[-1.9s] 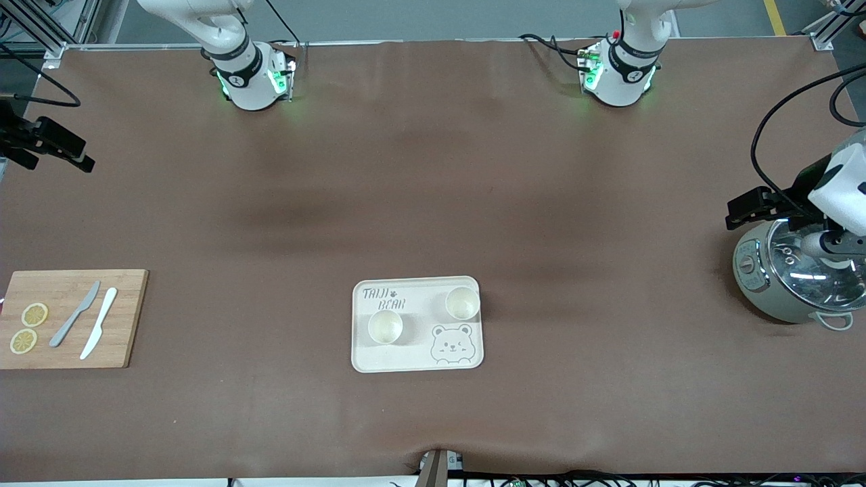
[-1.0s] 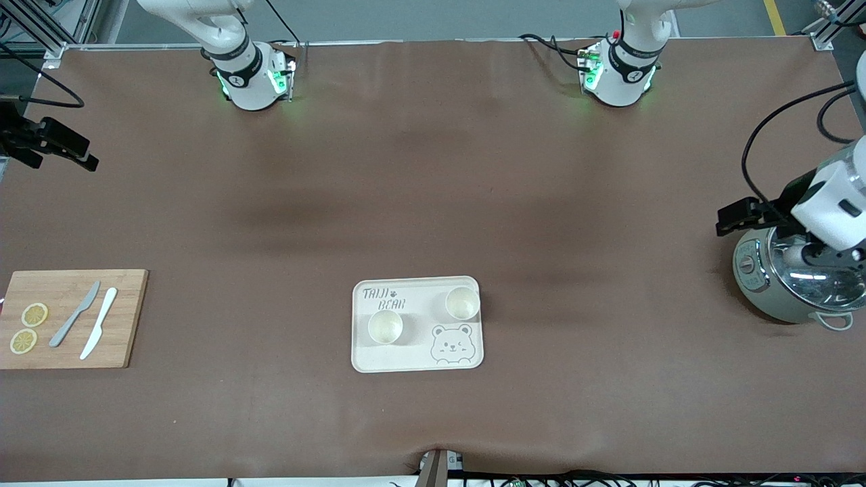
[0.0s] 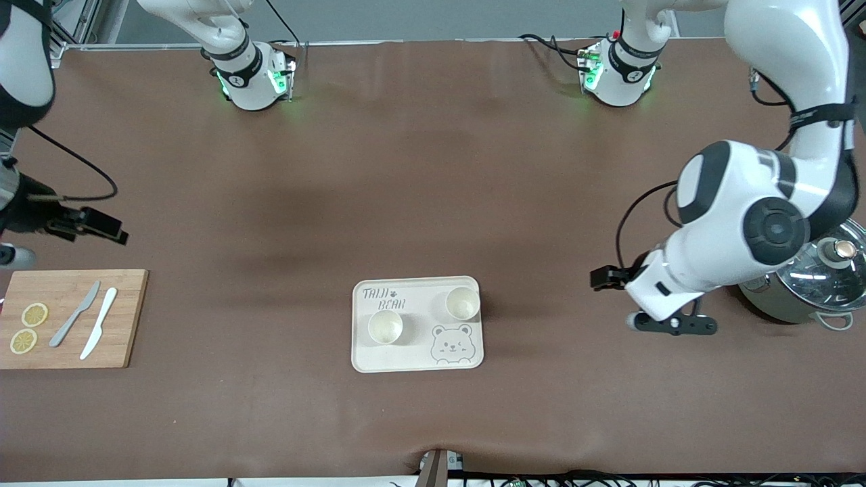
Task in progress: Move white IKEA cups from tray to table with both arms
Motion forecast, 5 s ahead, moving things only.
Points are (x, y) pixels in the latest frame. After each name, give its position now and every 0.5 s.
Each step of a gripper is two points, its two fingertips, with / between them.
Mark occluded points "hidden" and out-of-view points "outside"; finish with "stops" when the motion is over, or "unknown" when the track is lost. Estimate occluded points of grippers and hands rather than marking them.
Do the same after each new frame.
white cup: (463, 303) (463, 303) (463, 303) (463, 303) (463, 303) (463, 303) (464, 303) (481, 308) (530, 319) (601, 330) (659, 330)
robot's left gripper: (595, 286)/(641, 289) (530, 300)/(571, 298) (495, 309)/(535, 306) (469, 305)/(507, 300) (468, 307)/(504, 302) (470, 304)/(490, 301) (479, 303)/(480, 303) (485, 309)/(486, 309) (545, 320)/(546, 320) (614, 335)/(616, 335) (679, 335)/(681, 335)
robot's right gripper: (80, 238)/(127, 241) (176, 297)/(210, 300) (261, 308)/(297, 313) (304, 307)/(340, 314) (325, 317)/(361, 326) (334, 321)/(369, 330) (344, 322)/(379, 329) (345, 323)/(380, 329) (351, 323)/(385, 329) (353, 325)/(386, 330) (365, 330)/(374, 331)

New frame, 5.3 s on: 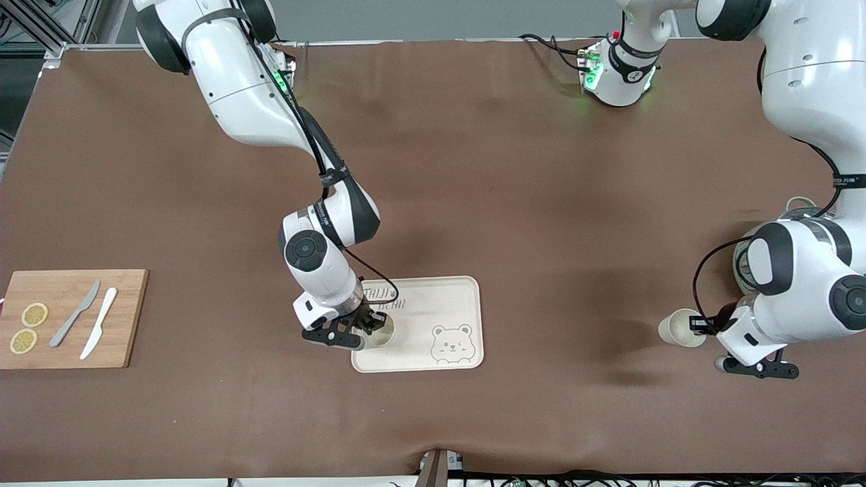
white cup: (377, 327) (377, 327) (341, 332) (279, 343) (237, 350) (227, 356) stops
robot's left gripper: (696, 331)/(698, 331) (697, 332)/(698, 333) (695, 332)/(696, 332) (686, 333)/(706, 334) (685, 335)/(725, 340) (707, 317)/(751, 323) (718, 277)/(768, 279) (733, 234)/(789, 237) (741, 223)/(799, 226) stops
robot's right gripper: (368, 331)/(370, 331) (369, 331)/(370, 331) (343, 328)/(344, 328) (263, 346)/(264, 346) (221, 352)/(222, 352) (211, 361)/(213, 361) (214, 364)/(216, 364) (201, 367)/(229, 363) (189, 361)/(228, 355) (141, 340)/(186, 333) (75, 261)/(126, 255)

